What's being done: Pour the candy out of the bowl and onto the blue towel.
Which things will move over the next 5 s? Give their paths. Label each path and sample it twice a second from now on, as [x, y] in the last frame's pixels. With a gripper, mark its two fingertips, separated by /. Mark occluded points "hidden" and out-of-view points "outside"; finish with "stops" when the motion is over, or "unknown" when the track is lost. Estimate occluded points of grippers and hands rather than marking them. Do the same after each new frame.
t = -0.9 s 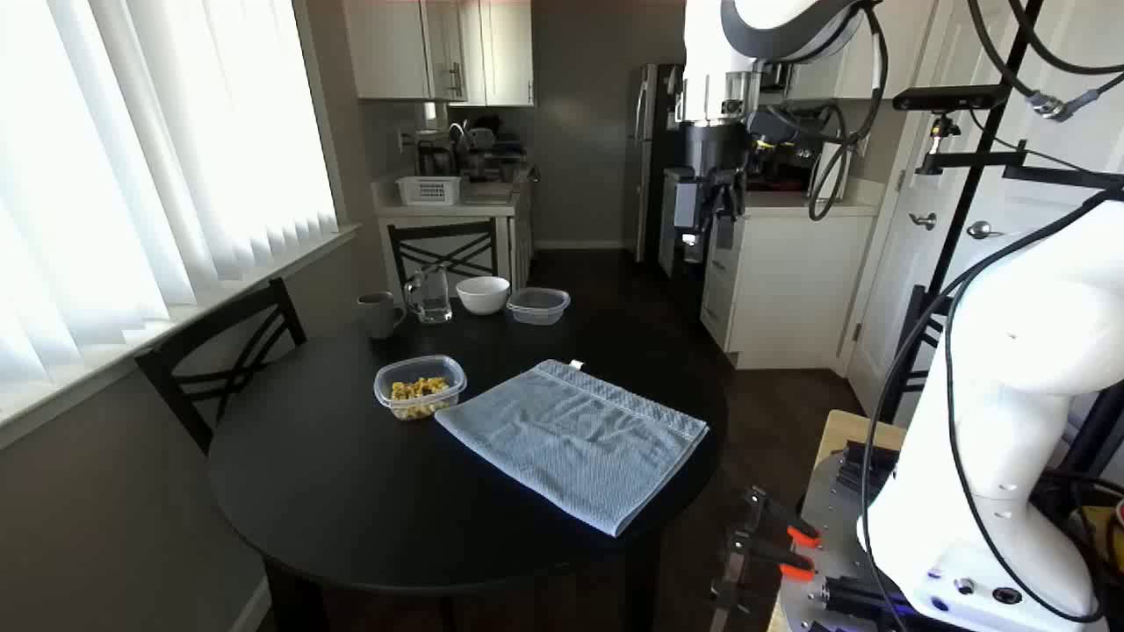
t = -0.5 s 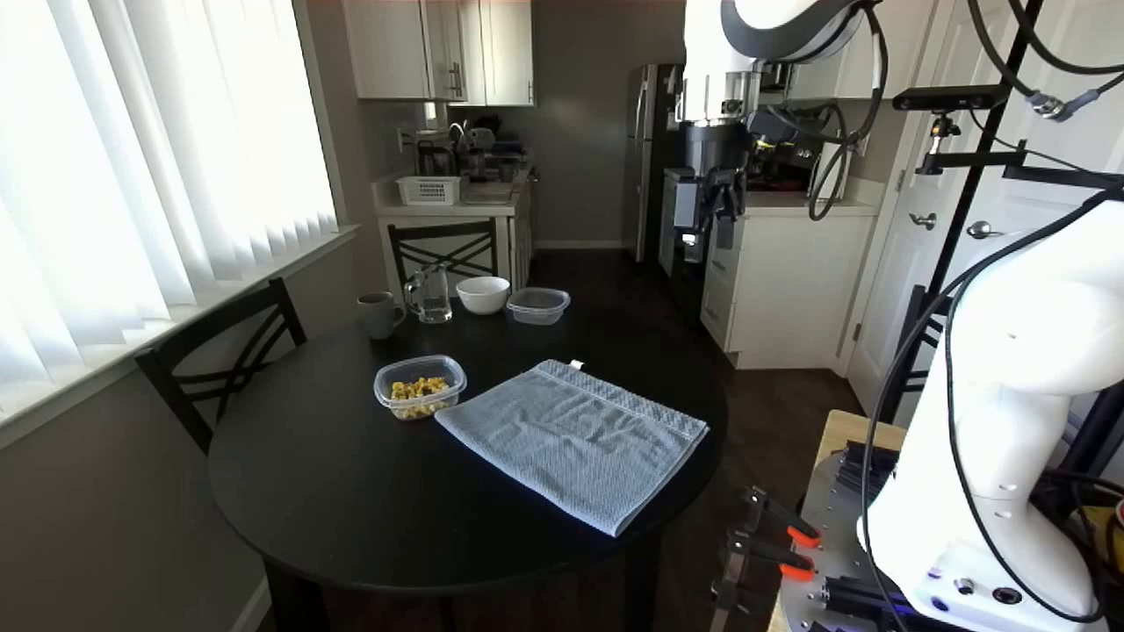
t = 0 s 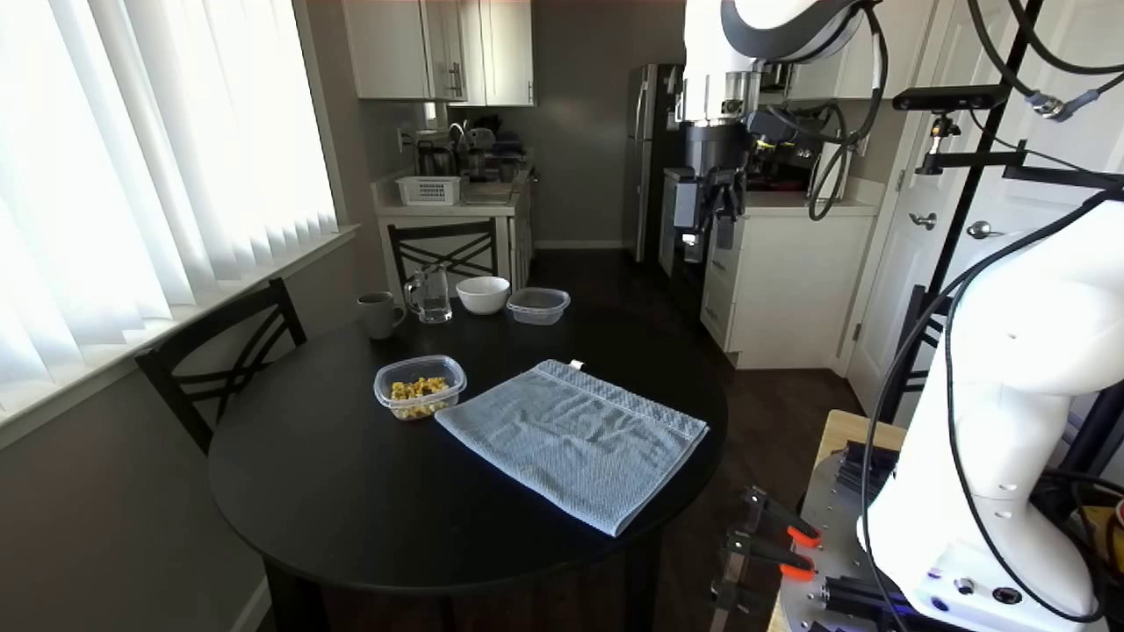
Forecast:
black two-finger gripper: [694, 251]/[725, 248] [629, 260]/[663, 255] [530, 297]/[573, 286] [445, 325]/[505, 314] [422, 336]/[486, 328] [404, 347]/[471, 341] [385, 358]/[454, 355] [358, 367]/[420, 369] [356, 378]/[399, 390] [366, 372]/[387, 393] [391, 361]/[404, 383]

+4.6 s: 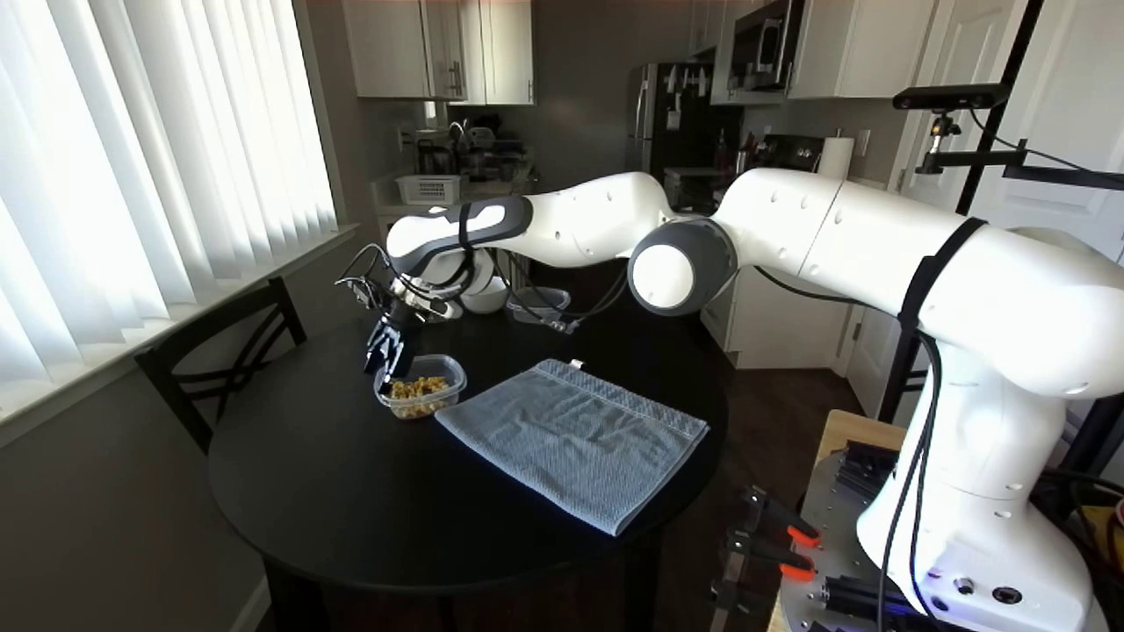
clear plastic container: [420, 386] [420, 386] [420, 386] [420, 386] [420, 386] [420, 386] [420, 386] [407, 385] [418, 376] [434, 365] [451, 355]
yellow candy: [418, 395] [418, 395] [418, 395] [418, 395] [418, 395] [418, 395] [418, 395] [404, 395] [416, 387] [435, 377] [455, 367]
black two-finger gripper: [369, 370]/[385, 393] [397, 359]/[408, 381] [425, 348]/[432, 369] [434, 357]/[442, 379] [411, 374]/[415, 399] [410, 384]/[412, 410] [408, 391]/[408, 410] [406, 399]/[406, 406] [415, 384]/[416, 389] [427, 364]/[428, 368] [439, 344]/[441, 348]

